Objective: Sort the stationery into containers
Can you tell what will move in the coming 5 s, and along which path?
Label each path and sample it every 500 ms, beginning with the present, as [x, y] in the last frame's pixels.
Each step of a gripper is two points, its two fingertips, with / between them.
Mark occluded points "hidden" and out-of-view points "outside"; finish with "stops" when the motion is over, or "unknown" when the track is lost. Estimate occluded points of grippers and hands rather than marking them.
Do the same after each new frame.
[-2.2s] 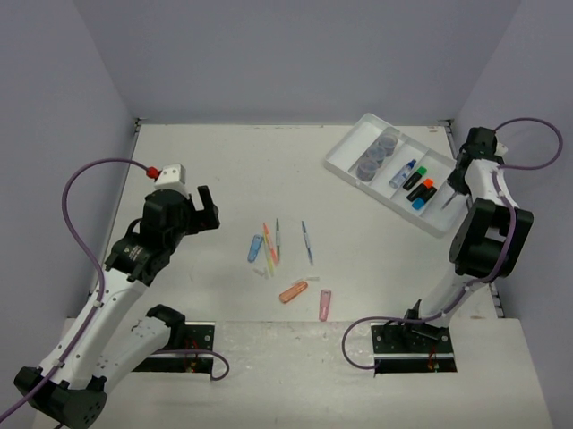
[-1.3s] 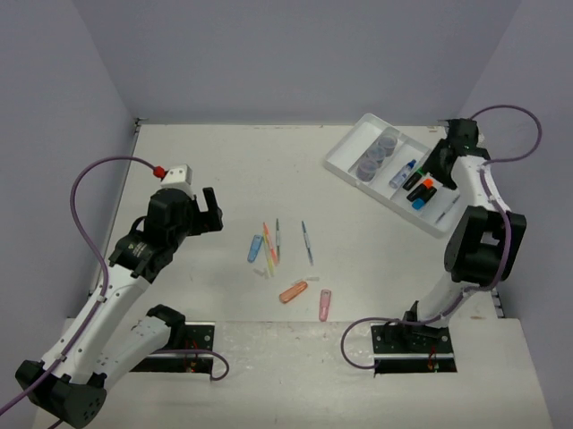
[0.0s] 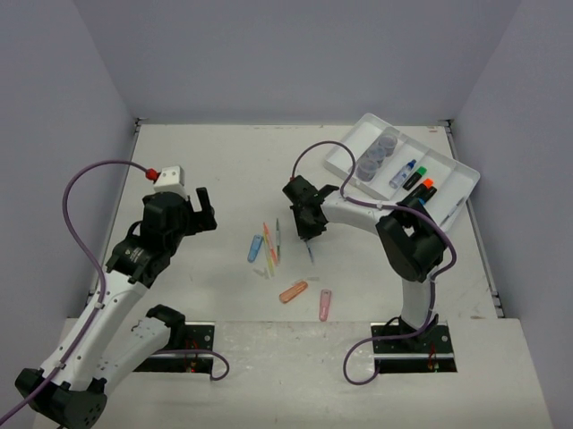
blue pen: [307, 242] [324, 227] [345, 207] [354, 198] [354, 197] [354, 197] [351, 197] [341, 202] [327, 217] [313, 232] [307, 238]
clear pen cap: [259, 272] hidden hidden hidden hidden hidden hidden hidden hidden [301, 198] [303, 198]
robot's left gripper: [178, 214]/[211, 209] [202, 225]/[233, 216] [254, 258]/[272, 250] [246, 261]/[254, 255] [254, 264]/[260, 259] [254, 270]/[260, 265] [253, 272]/[256, 270] [249, 247]/[249, 247] [279, 174]/[279, 174] [298, 193]/[298, 193] [304, 194]/[304, 194]
robot's right gripper: [305, 238]/[308, 238] [330, 197]/[330, 197] [355, 195]/[356, 195] [355, 191]/[356, 191] [355, 191]/[356, 191] [355, 190]/[355, 190] [354, 190]/[354, 190] [339, 197]/[339, 197] [300, 239]/[300, 238] [304, 234]/[304, 233] [306, 234]/[306, 233]

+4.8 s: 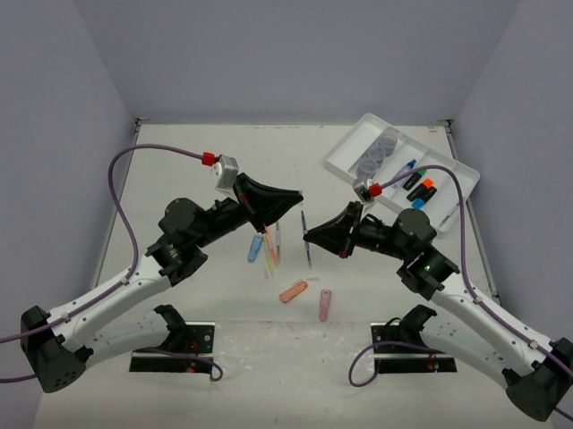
blue pen: [306, 239] [308, 236] [309, 233] [310, 230] [310, 226] stops
robot's left gripper: [301, 194]/[301, 194] [305, 195]/[305, 195] [307, 195]/[307, 195] [308, 195]/[308, 195] [309, 195]/[309, 195] [310, 192]/[310, 192] [309, 194]/[309, 194] [309, 197]/[309, 197] [308, 199]/[308, 199] [307, 200]/[308, 202] [308, 205]/[310, 210]
robot's right gripper: [305, 234]/[305, 234] [307, 232]/[307, 232] [309, 228]/[309, 228] [309, 226]/[310, 226] [311, 223]/[311, 223] [311, 215]/[311, 215] [311, 216]/[311, 216] [311, 220]/[311, 219] [312, 221]/[312, 221] [311, 223]/[312, 223] [307, 221]/[307, 221]

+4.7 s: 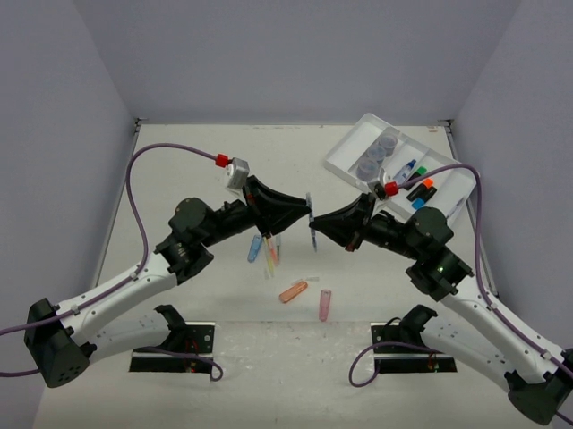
blue pen: [312, 223] [307, 222] [307, 218] [308, 219] [306, 221] [307, 224] [298, 212] [314, 204] [392, 192] [441, 194] [443, 203]
clear pen cap: [309, 200] [305, 200] [306, 197] [307, 198] [304, 200] [304, 202] [295, 189] [314, 182] hidden hidden hidden
robot's left gripper: [307, 202]/[309, 207] [310, 209]/[311, 210] [311, 201]/[311, 202] [304, 185]/[315, 205] [316, 184]/[318, 186] [319, 194]/[319, 194] [310, 176]/[310, 176] [273, 173]/[301, 180] [212, 187]/[248, 187] [202, 221]/[238, 223] [198, 230]/[233, 232]
robot's right gripper: [311, 221]/[311, 220] [305, 221]/[305, 221] [293, 221]/[294, 219] [295, 225]/[296, 224] [295, 227]/[295, 226] [297, 231]/[298, 230] [289, 213]/[289, 212] [297, 209]/[297, 208] [419, 180]/[420, 181] [448, 194]/[449, 195] [445, 200]/[460, 207]

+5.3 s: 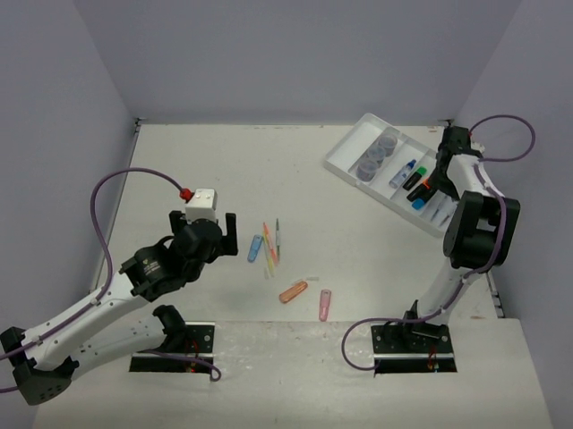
robot's left gripper: [198, 229]/[233, 231] [188, 227]/[224, 225] [168, 228]/[203, 218] [172, 228]/[207, 220] [176, 228]/[210, 221] stops
robot's right gripper: [438, 191]/[455, 199] [369, 180]/[388, 184] [361, 199]/[390, 203] [303, 200]/[317, 199] [275, 227]/[284, 225] [278, 236]/[285, 234] [284, 239]/[287, 238] [279, 238]/[286, 237] [273, 235]/[280, 234] [275, 236]/[282, 235] [279, 239]/[281, 238]

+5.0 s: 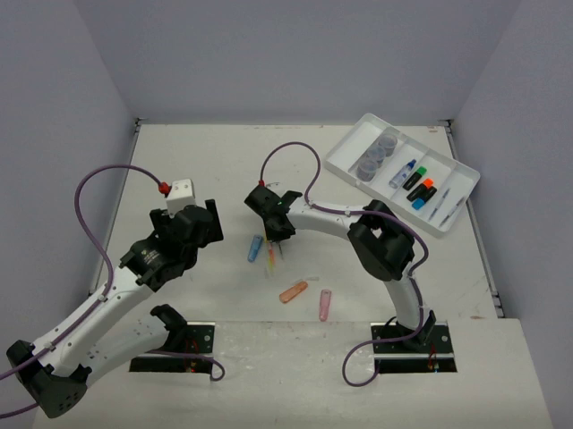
green pen: [278, 239] [322, 205] [342, 210] [352, 214] [352, 214] [346, 215] [330, 220] [295, 235] [288, 237] [288, 241] [287, 243]
clear pen cap: [266, 273] [266, 273] hidden hidden hidden hidden hidden [264, 179] [277, 204] stops
robot's left gripper: [177, 228]/[212, 221] [209, 237]/[241, 231] [250, 266]/[263, 263] [258, 270]/[265, 268] [260, 270]/[267, 268] [263, 271]/[264, 270] [260, 223]/[261, 223] [258, 184]/[259, 184] [277, 203]/[277, 204] [276, 199]/[276, 200] [280, 200]/[281, 201]
robot's right gripper: [279, 239]/[281, 238] [327, 201]/[329, 201] [353, 216]/[355, 215] [352, 211]/[354, 211] [352, 211]/[354, 211] [352, 211]/[354, 211] [328, 220]/[330, 219] [285, 248]/[285, 247] [288, 238]/[288, 237] [286, 244]/[287, 242] [286, 245]/[287, 244]

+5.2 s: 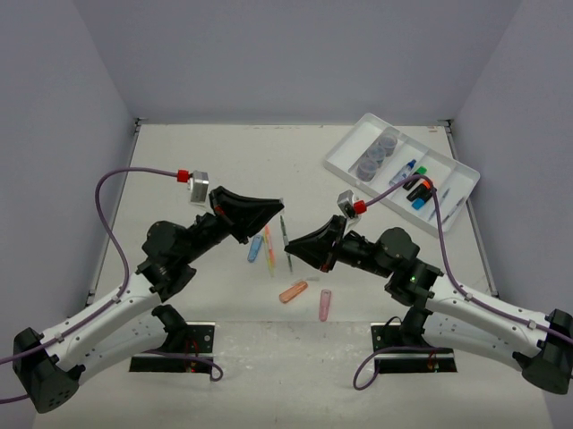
green pen: [286, 244] [288, 243] [288, 242] [287, 241] [286, 238] [282, 229] [280, 221] [279, 223] [278, 226] [279, 229] [281, 230]
robot's left gripper: [281, 201]/[281, 202] [281, 201]/[282, 202] [282, 202]/[283, 202] [282, 201]/[282, 202] [282, 202]/[282, 202] [282, 199]/[282, 200] [282, 201]/[285, 206] [285, 210]/[285, 210] [280, 192]/[285, 204] [286, 190]/[287, 192] [288, 193]/[288, 193]
robot's right gripper: [286, 246]/[286, 244] [289, 244]/[289, 243] [288, 244]/[288, 243] [286, 245]/[287, 243] [286, 241]/[287, 239] [282, 229]/[282, 228] [279, 224]/[280, 223] [273, 230]/[276, 224] [271, 233]/[272, 231] [271, 238]/[272, 236] [274, 237]/[275, 235]

